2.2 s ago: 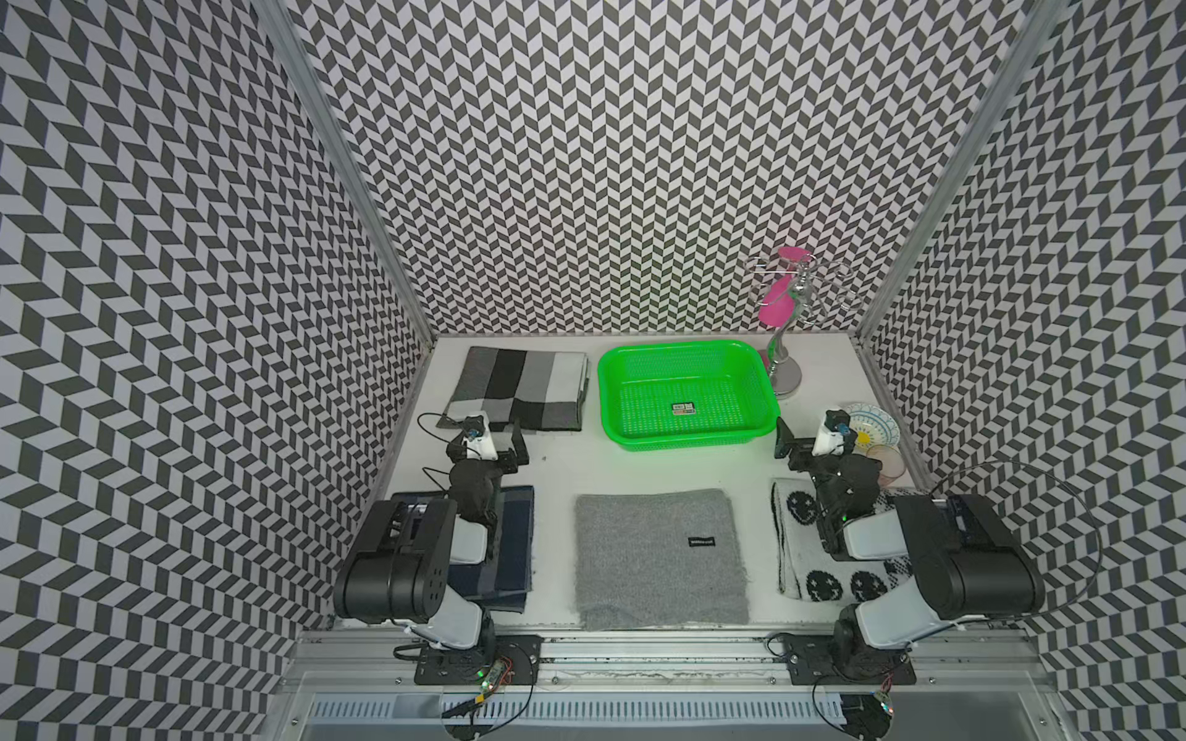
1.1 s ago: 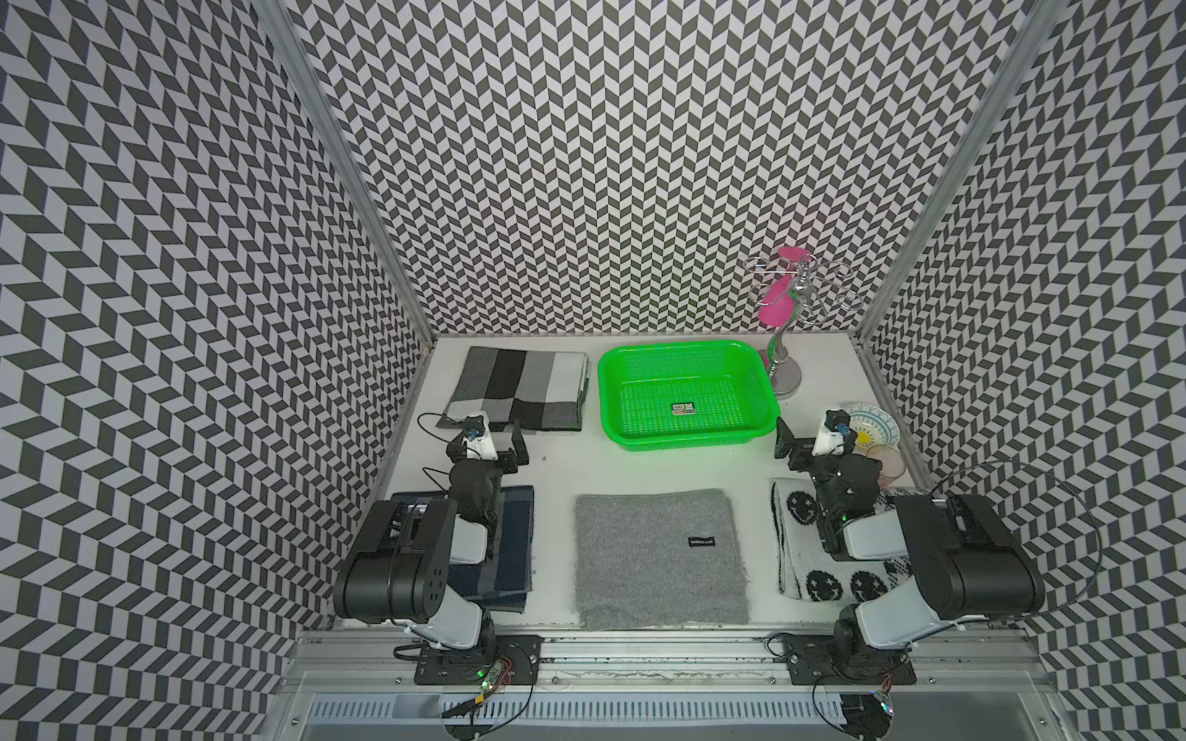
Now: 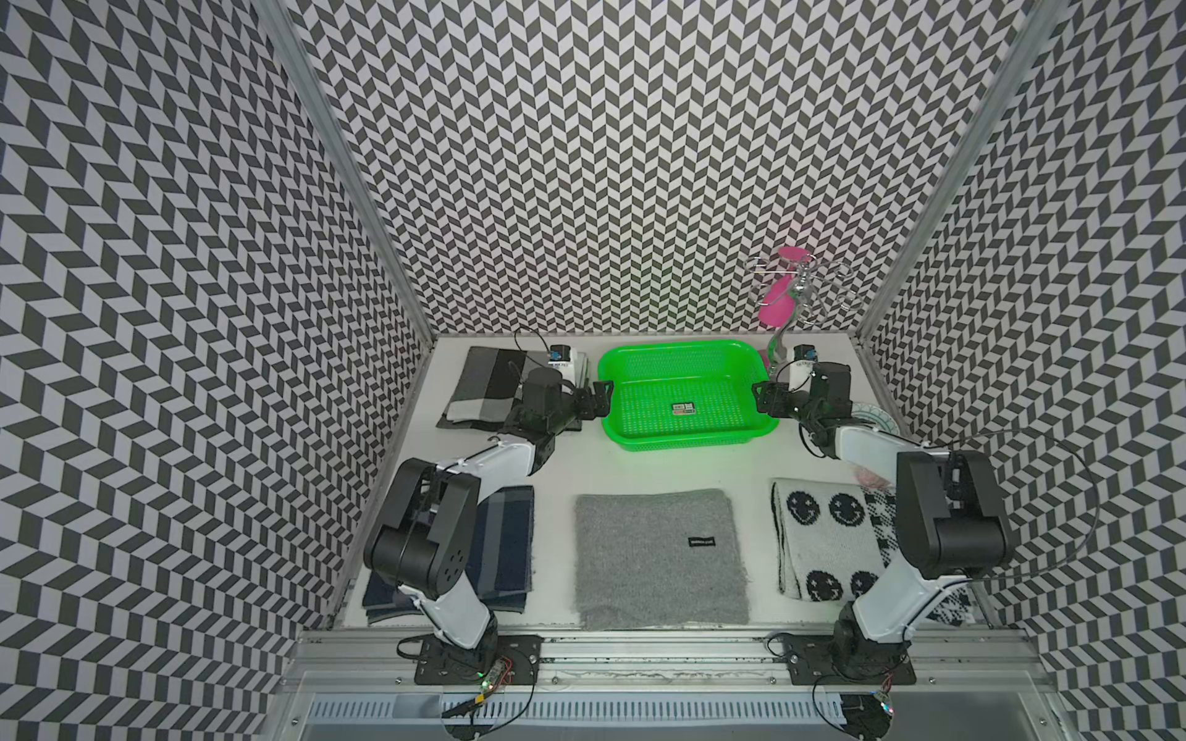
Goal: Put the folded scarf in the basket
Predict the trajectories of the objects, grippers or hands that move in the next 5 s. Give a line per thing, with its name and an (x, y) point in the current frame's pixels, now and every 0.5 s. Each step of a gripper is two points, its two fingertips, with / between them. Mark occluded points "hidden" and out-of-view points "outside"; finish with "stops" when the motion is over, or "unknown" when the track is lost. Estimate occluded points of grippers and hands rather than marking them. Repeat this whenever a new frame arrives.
green plastic basket: (688, 393) (685, 394) (676, 402) (668, 411) stops
robot's left gripper: (574, 383)/(610, 383) (593, 395)/(615, 395) (593, 410)/(609, 410) (581, 419)/(601, 420) (577, 431)/(600, 431) (556, 418)/(596, 415) (556, 470)/(591, 464) (569, 524)/(603, 517) (573, 541)/(607, 537) (595, 542)/(621, 541) (613, 549)/(616, 549)
robot's right gripper: (754, 386)/(785, 388) (751, 401)/(770, 402) (744, 414)/(760, 416) (737, 425)/(757, 426) (736, 433)/(757, 435) (746, 426)/(771, 430) (724, 499)/(745, 500) (721, 536)/(745, 540) (710, 539)/(730, 540) (701, 548)/(717, 547) (706, 553)/(709, 553)

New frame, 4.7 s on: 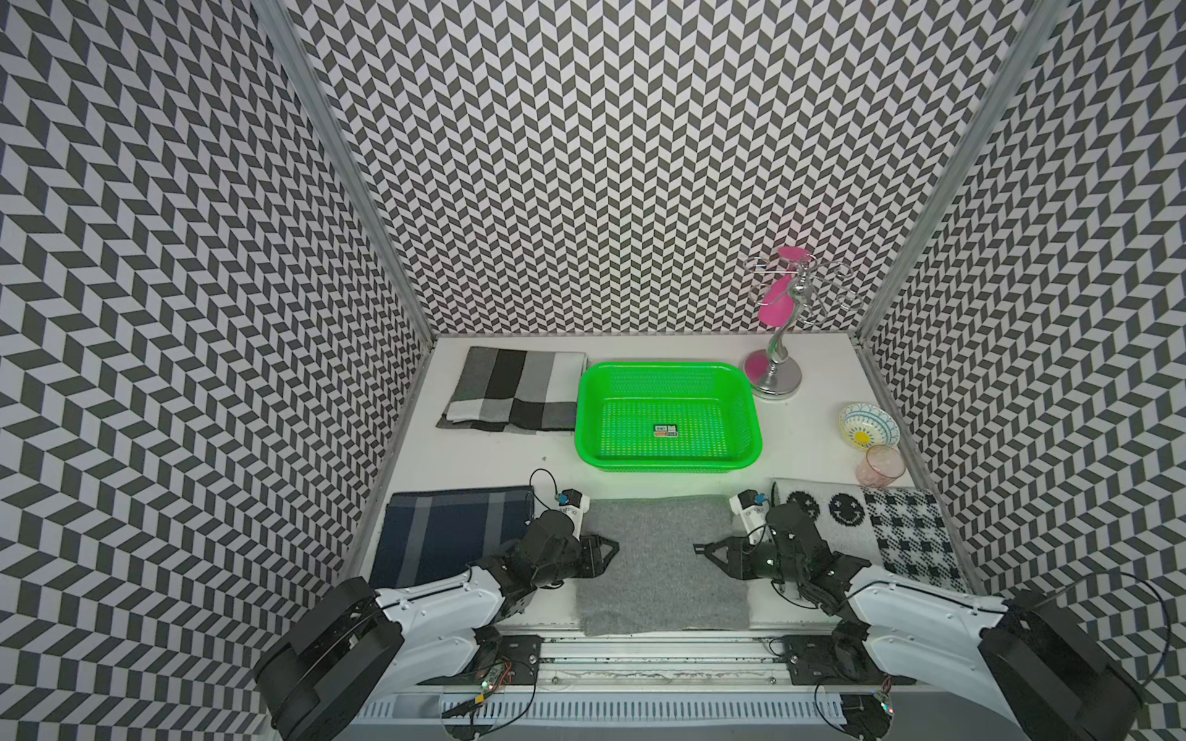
folded grey scarf: (662, 563) (667, 560) (677, 545) (677, 452) (673, 412) stops
robot's left gripper: (605, 548)/(618, 548) (622, 546)/(626, 546) (648, 530)/(652, 531) (655, 437)/(660, 438) (627, 395)/(631, 395) (631, 394)/(635, 394) (629, 408)/(632, 408) (621, 409)/(634, 408) (614, 403)/(635, 403) (609, 382)/(631, 382) (634, 420)/(657, 423)
robot's right gripper: (705, 554)/(713, 553) (707, 549)/(710, 548) (708, 533)/(711, 532) (711, 442)/(715, 441) (719, 396)/(723, 396) (705, 398)/(708, 398) (708, 412)/(711, 412) (701, 415)/(718, 414) (713, 405)/(735, 403) (706, 393)/(721, 391) (708, 404)/(724, 402)

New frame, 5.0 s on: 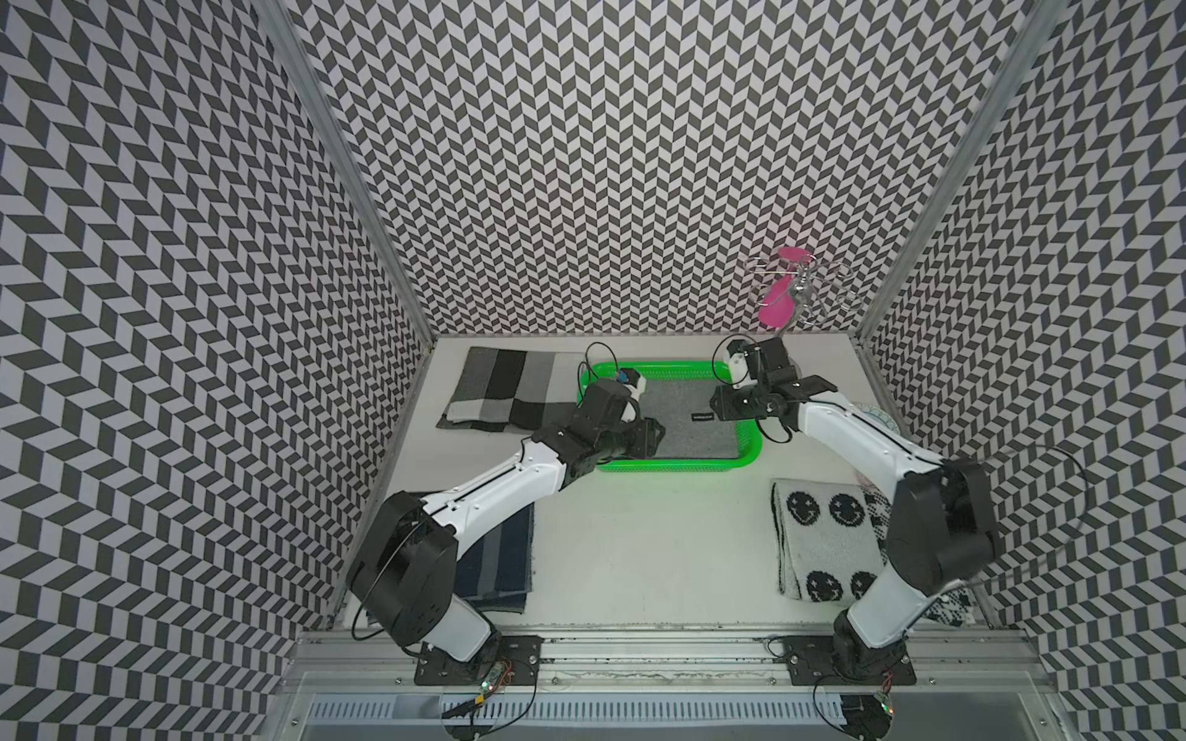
smiley and houndstooth scarf: (867, 545) (867, 545) (867, 545) (867, 545) (827, 546) (782, 543) (767, 541) (767, 541) (767, 541) (747, 546) (695, 540)
robot's left gripper: (640, 426)/(663, 430) (630, 448)/(652, 453) (627, 470)/(650, 476) (628, 474)/(650, 481) (621, 492)/(642, 497) (614, 506)/(634, 511) (633, 526)/(658, 532) (662, 536)/(692, 544) (686, 545)/(714, 552) (699, 554)/(701, 554) (619, 552)/(621, 552)
robot's right gripper: (710, 403)/(727, 402) (735, 487)/(760, 488) (766, 514)/(794, 518) (779, 519)/(784, 520) (730, 531)/(734, 531) (662, 525)/(680, 523) (707, 499)/(727, 500) (728, 493)/(747, 494) (732, 491)/(752, 491) (733, 492)/(753, 491) (716, 502)/(734, 500)

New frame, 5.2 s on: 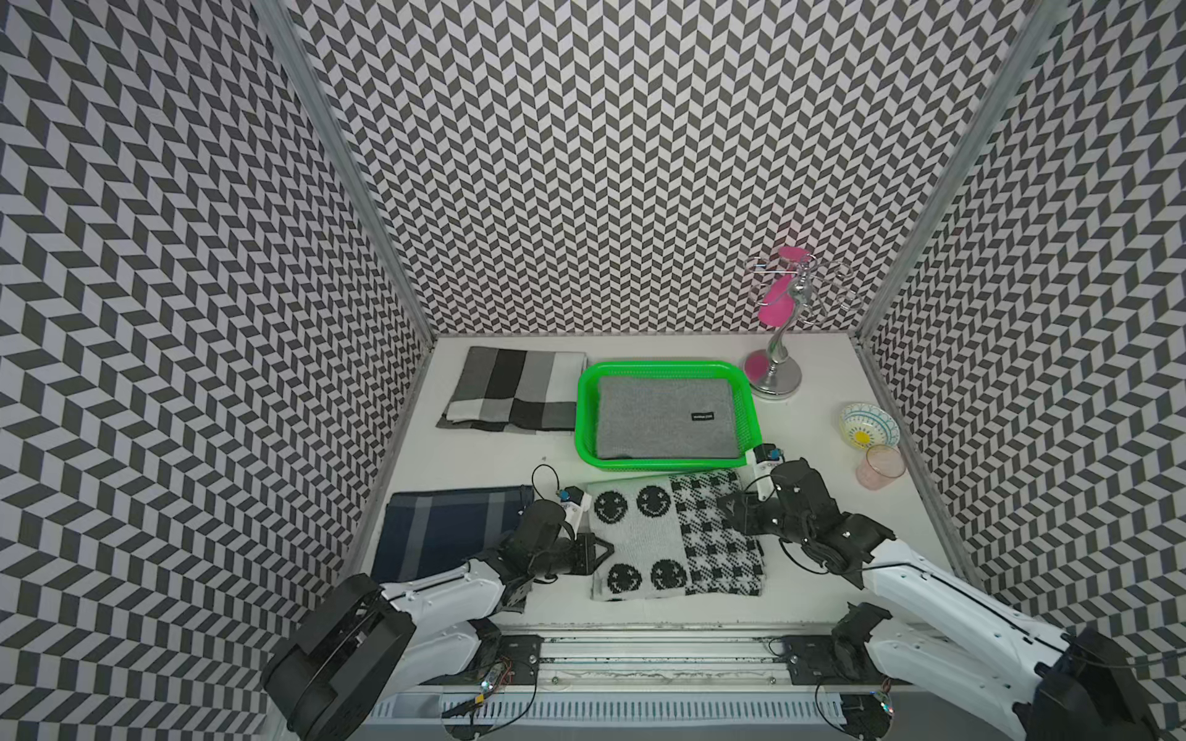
smiley and houndstooth scarf: (674, 535) (674, 535) (674, 535) (669, 542) (669, 543) (669, 543) (665, 548) (670, 550) (678, 518) (678, 431) (673, 409)
robot's left gripper: (609, 550)/(612, 550) (599, 543)/(620, 543) (603, 536)/(625, 535) (605, 535)/(624, 534) (597, 536)/(619, 535) (599, 537)/(621, 536) (614, 545)/(622, 545) (623, 542)/(626, 542) (639, 508)/(642, 508) (642, 418)/(646, 418) (631, 404)/(635, 404)
robot's right gripper: (720, 501)/(738, 501) (718, 506)/(752, 509) (711, 508)/(738, 511) (710, 526)/(733, 529) (719, 516)/(750, 524) (704, 518)/(733, 522) (700, 527)/(716, 529) (707, 532)/(710, 532) (710, 498)/(713, 497) (709, 400)/(713, 400) (698, 394)/(702, 394)

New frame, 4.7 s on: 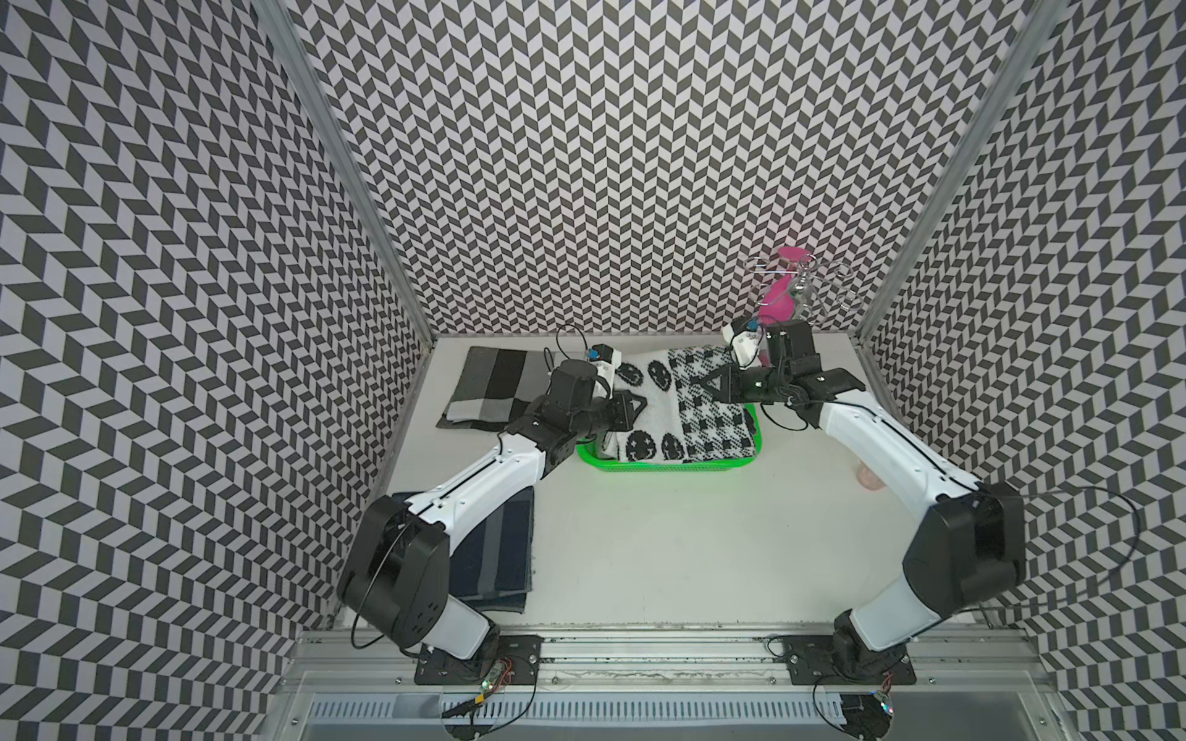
navy striped scarf: (452, 550) (452, 550) (452, 550) (452, 550) (452, 550) (452, 550) (452, 550) (452, 550) (452, 550) (452, 550) (477, 542)
robot's left gripper: (642, 402)/(645, 402) (632, 404)/(635, 404) (622, 410)/(635, 408) (613, 401)/(630, 399) (591, 379)/(612, 377) (627, 388)/(645, 387) (613, 405)/(632, 403) (551, 389)/(574, 383) (522, 479)/(546, 468) (518, 520)/(542, 507) (535, 509)/(538, 508)
robot's right gripper: (702, 382)/(706, 382) (701, 399)/(704, 399) (699, 400)/(713, 400) (706, 390)/(726, 389) (722, 384)/(745, 384) (708, 386)/(722, 386) (709, 400)/(721, 401) (674, 446)/(687, 442) (652, 519)/(666, 511) stops

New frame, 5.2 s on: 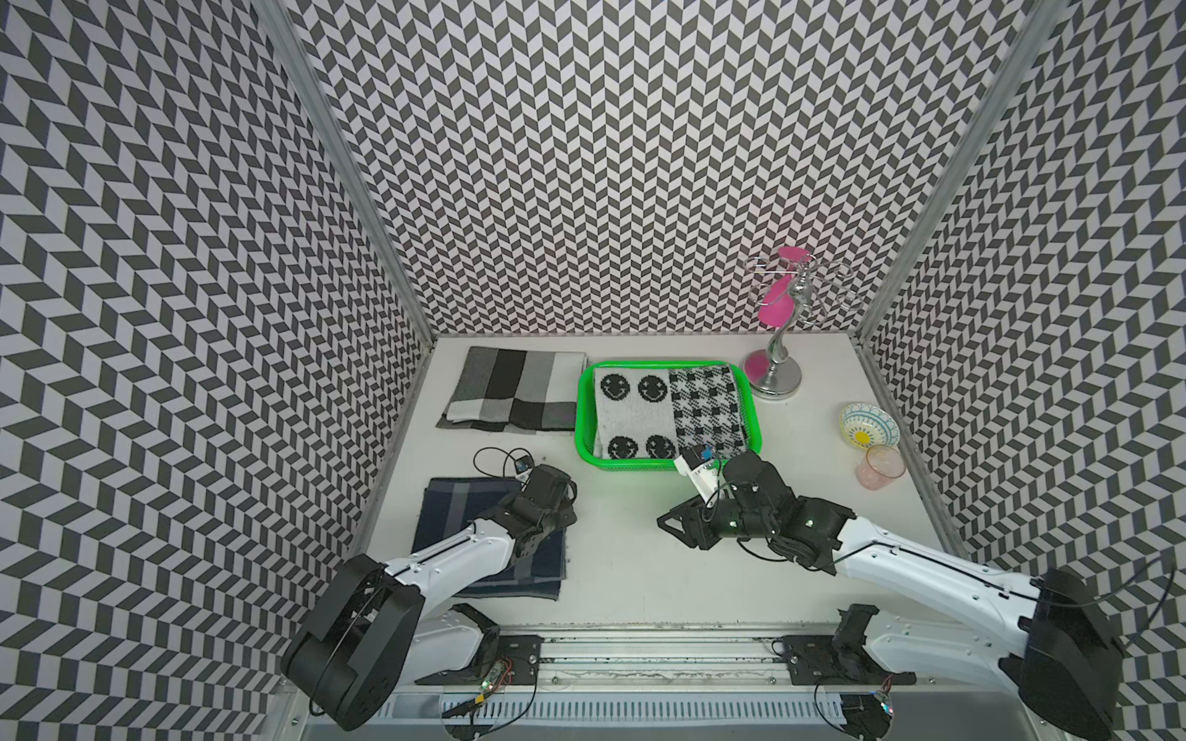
navy striped scarf: (489, 537) (521, 535) (521, 535) (521, 535) (534, 537) (585, 535) (636, 532) (644, 533) (646, 536) (649, 539) (658, 534)
robot's left gripper: (556, 510)/(561, 508) (589, 520)/(606, 514) (543, 482)/(567, 470) (533, 471)/(556, 459) (535, 475)/(557, 463) (547, 489)/(568, 477) (563, 509)/(584, 498) (567, 514)/(589, 506) (589, 524)/(605, 519) (606, 531)/(608, 531) (615, 515)/(617, 515)
robot's right gripper: (658, 523)/(671, 515) (654, 536)/(672, 527) (617, 551)/(636, 543) (581, 549)/(596, 544) (605, 545)/(607, 545) (693, 533)/(695, 532) (711, 526)/(725, 526) (703, 513)/(726, 515) (688, 529)/(703, 527) (690, 536)/(692, 536) (696, 526)/(698, 526)

